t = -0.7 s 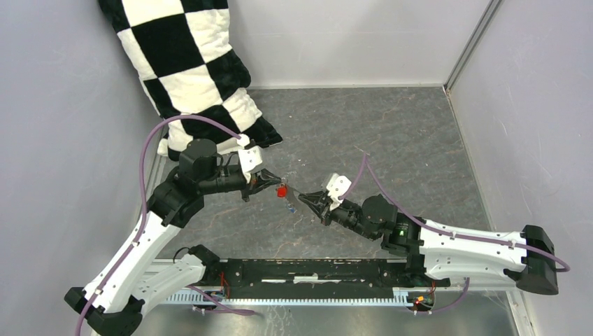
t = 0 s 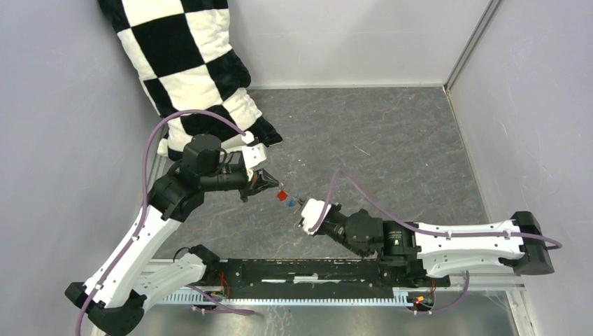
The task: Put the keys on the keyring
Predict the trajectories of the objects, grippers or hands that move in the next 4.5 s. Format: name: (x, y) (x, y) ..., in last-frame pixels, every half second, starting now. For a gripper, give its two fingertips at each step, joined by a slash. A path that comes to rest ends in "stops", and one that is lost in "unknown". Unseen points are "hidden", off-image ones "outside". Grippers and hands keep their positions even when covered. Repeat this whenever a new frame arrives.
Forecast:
large flat metal keyring: (304, 202) (309, 196) (314, 193) (316, 191) (318, 189) (318, 194) (318, 200) stops
key with red tag: (282, 195) (284, 194) (283, 195) (291, 188) (298, 176) (305, 173) (309, 174) stops
key with blue tag: (291, 202) (300, 198) (306, 195) (319, 187) (316, 189) (298, 197) (292, 200) stops
robot's left gripper: (278, 182)/(278, 182) (273, 186)/(273, 186) (272, 185)/(274, 191) (267, 168)/(280, 188) (230, 140)/(252, 147) (233, 154)/(255, 160) (228, 158)/(249, 163) (229, 163)/(250, 169) (216, 165)/(238, 168) (212, 156)/(234, 157)
robot's right gripper: (298, 200)/(298, 200) (302, 197)/(302, 197) (304, 193)/(304, 193) (318, 183)/(318, 183) (306, 185)/(306, 185) (321, 183)/(329, 177) (358, 165)/(383, 158) (418, 172)/(445, 181) (413, 169)/(440, 175) (405, 166)/(432, 169)

